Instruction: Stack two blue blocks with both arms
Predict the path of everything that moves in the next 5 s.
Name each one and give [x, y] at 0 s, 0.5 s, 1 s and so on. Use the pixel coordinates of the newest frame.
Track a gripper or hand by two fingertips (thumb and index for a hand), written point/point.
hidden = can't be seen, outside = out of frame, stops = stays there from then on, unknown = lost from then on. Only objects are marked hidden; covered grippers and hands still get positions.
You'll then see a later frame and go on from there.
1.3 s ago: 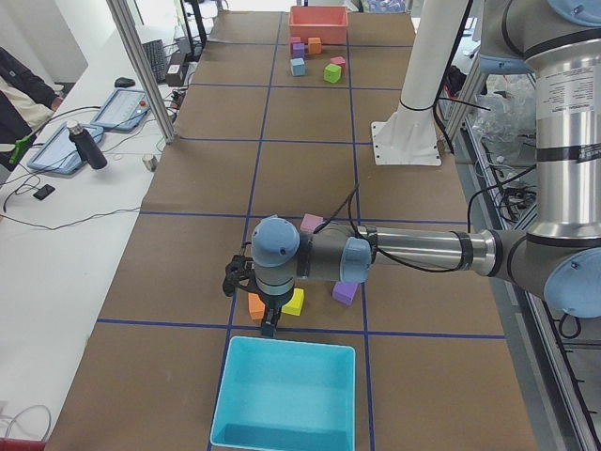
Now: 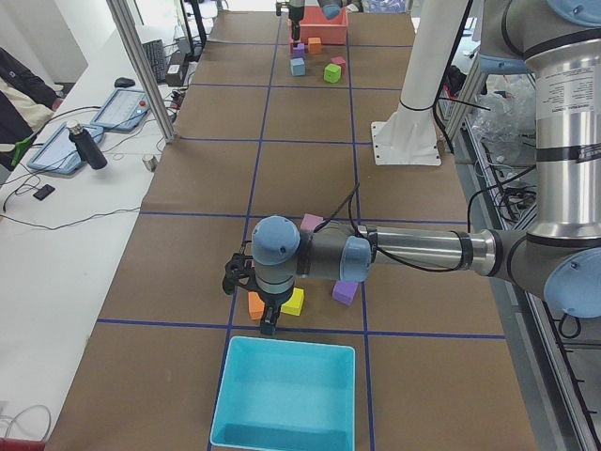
light blue block: [298, 67] [298, 67] [298, 67] [297, 71] [293, 84] [290, 97] [294, 115] [299, 134] stops
robot's right gripper: [296, 49]/[294, 41] [298, 67]/[296, 57] [301, 74]/[298, 64] [299, 77]/[297, 71] [294, 77]/[293, 72] [288, 102]/[289, 95] [290, 133]/[293, 125] [299, 143]/[301, 134] [301, 145]/[303, 137] [297, 141]/[300, 128] [284, 109]/[286, 96]

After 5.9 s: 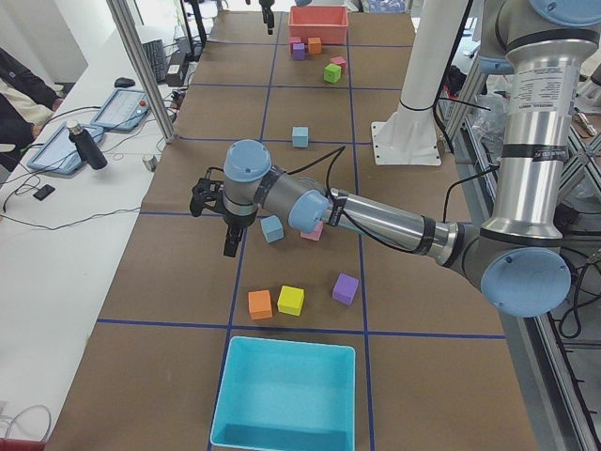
light blue block: [272, 228] [272, 228] [272, 228] [272, 228] [272, 228] [272, 228] [272, 228] [272, 224] [272, 219] [274, 199] [281, 154]
robot's left gripper: [231, 253]/[240, 223] [244, 235]/[249, 210] [263, 225]/[265, 202] [276, 231]/[279, 211] [278, 225]/[276, 205] [278, 230]/[273, 211] [274, 238]/[270, 219] [272, 240]/[269, 220] [274, 238]/[272, 223] [269, 208]/[269, 195] [276, 158]/[277, 147]
robot's right gripper: [271, 37]/[266, 26] [287, 7]/outside [298, 2]/outside stops

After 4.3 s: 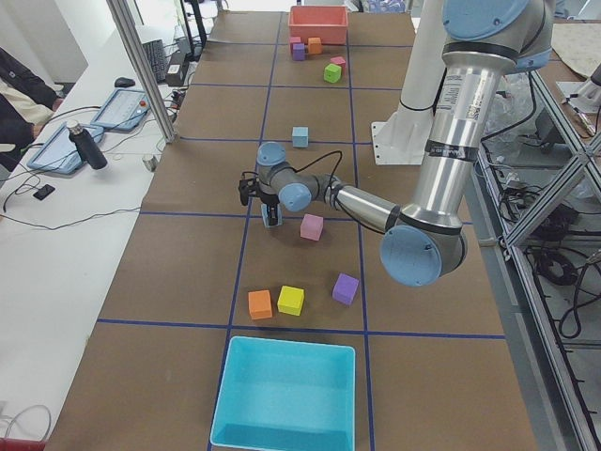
light blue block: [271, 215] [278, 171] [285, 130] [292, 121] [297, 124] [300, 125] [300, 125] [300, 125] [300, 125] hidden hidden
hand on the right: [55, 106]/[61, 103] [55, 106]/[61, 103] [55, 106]/[61, 103] [55, 106]/[61, 103] [55, 106]/[61, 103] [55, 106]/[61, 103] [55, 106]/[61, 103] [55, 106]/[61, 103] [55, 103]/[61, 101] [55, 96]/[60, 96] [55, 89]/[59, 91]
robot's left gripper: [272, 225]/[271, 212] [270, 175]/[270, 163] [286, 140]/[287, 130] [291, 131]/[293, 122] [298, 133]/[300, 125] [299, 134]/[301, 125] [299, 133]/[302, 125] [298, 134]/[302, 123] [296, 124]/[301, 110] [277, 124]/[282, 108] [247, 177]/[259, 159]

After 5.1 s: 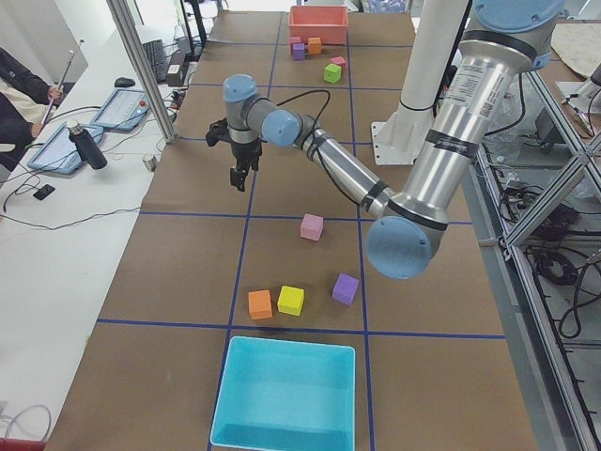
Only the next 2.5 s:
reacher stick with green handle: [55, 94] [39, 72] [28, 56] [27, 49] [23, 48] [18, 49]
hand on the left: [40, 125]/[42, 130] [39, 117]/[44, 122] [38, 109]/[46, 114] [39, 102]/[47, 107] [43, 99]/[51, 103] [47, 96]/[56, 101]
hand on the right: [54, 87]/[59, 90] [36, 59]/[41, 59] [24, 36]/[30, 35] [24, 22]/[30, 21] [31, 47]/[38, 48] [39, 85]/[48, 86]
robot's left gripper: [241, 195]/[255, 176] [242, 291]/[260, 265] [252, 338]/[265, 304] [255, 334]/[268, 300] [256, 336]/[269, 302] [260, 339]/[273, 304]

